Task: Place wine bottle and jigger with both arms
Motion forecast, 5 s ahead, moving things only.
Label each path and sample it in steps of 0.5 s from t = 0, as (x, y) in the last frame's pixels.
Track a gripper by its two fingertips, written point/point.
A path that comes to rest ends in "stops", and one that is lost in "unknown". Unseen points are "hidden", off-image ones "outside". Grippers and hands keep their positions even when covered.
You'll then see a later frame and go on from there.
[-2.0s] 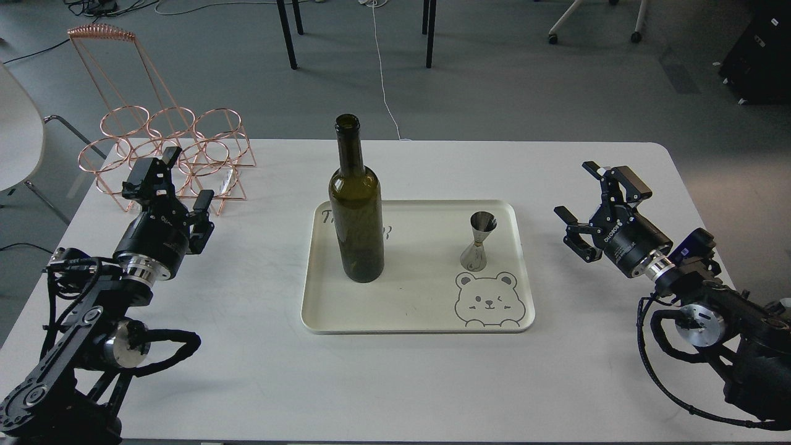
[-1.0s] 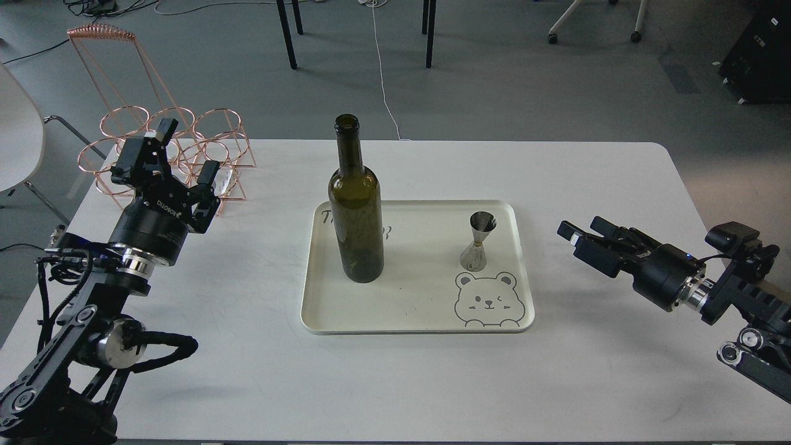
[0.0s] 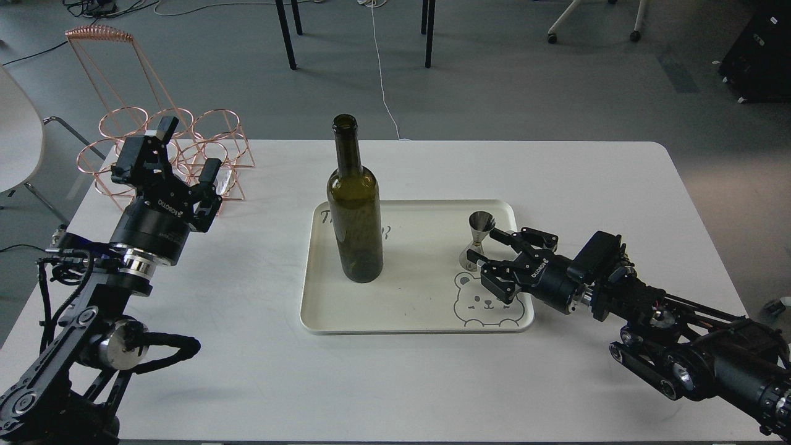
steel jigger: (478, 241) (478, 241) (480, 238) (540, 189) (611, 219) (627, 232) (627, 239) stops
robot's left gripper: (170, 118)/(214, 156) (169, 117)/(214, 155) (170, 115)/(215, 154) (169, 114)/(214, 152) (171, 112)/(216, 151) (172, 113)/(217, 151) (177, 116)/(221, 154) (179, 115)/(223, 153) (187, 117)/(231, 155) (167, 99)/(212, 138) (271, 149)/(255, 150)
robot's right gripper: (470, 255)/(491, 235) (460, 249)/(474, 234) (465, 242)/(470, 237) (527, 187)/(534, 183) (605, 216)/(613, 213) (617, 226)/(626, 224) (614, 235)/(630, 230) (621, 246)/(654, 236) (648, 274)/(681, 276) (601, 177)/(604, 206) (617, 94)/(580, 142)

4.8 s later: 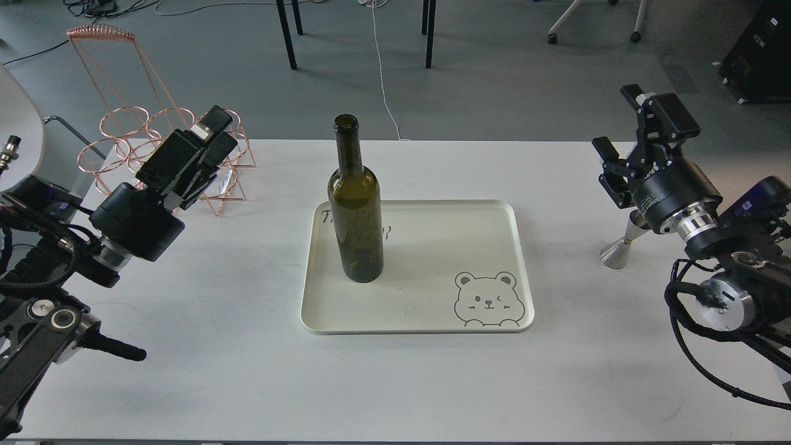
dark green wine bottle: (356, 208) (356, 208) (356, 208) (356, 208) (356, 203) (310, 144) (224, 70) (179, 60) (170, 73) (170, 81) (174, 94)
robot's left gripper: (223, 110)/(232, 135) (315, 176)/(280, 143) (349, 168)/(315, 131) (372, 159)/(354, 141) (372, 152)/(359, 140) (337, 84)/(332, 79) outside outside outside (161, 4)/(152, 1) (162, 20)/(153, 16)
robot's right gripper: (628, 87)/(598, 136) (606, 111)/(571, 158) (608, 113)/(573, 159) (609, 119)/(574, 164) (607, 121)/(572, 167) (608, 121)/(573, 166) (608, 124)/(575, 169) (609, 129)/(576, 174) stops

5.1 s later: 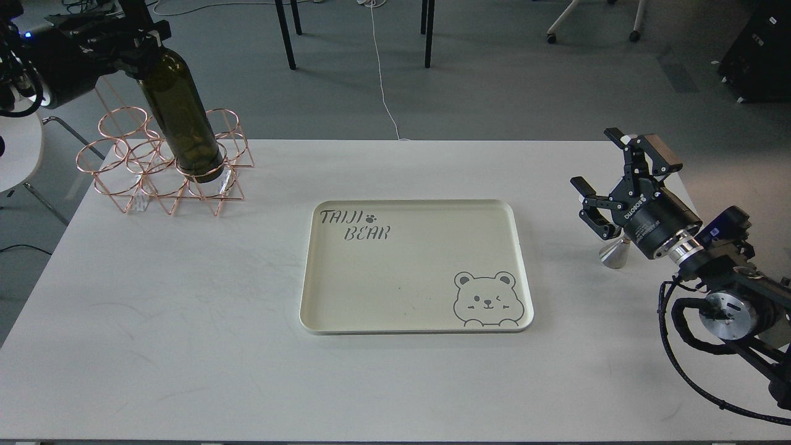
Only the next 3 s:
dark green wine bottle: (176, 98) (186, 123) (193, 131) (195, 135) stops
robot's left gripper: (163, 21)/(152, 17) (179, 61)/(155, 54) (194, 77)/(148, 62) (186, 76)/(184, 76) (193, 72)/(147, 60) (175, 73)/(130, 66) (166, 105)/(154, 127)

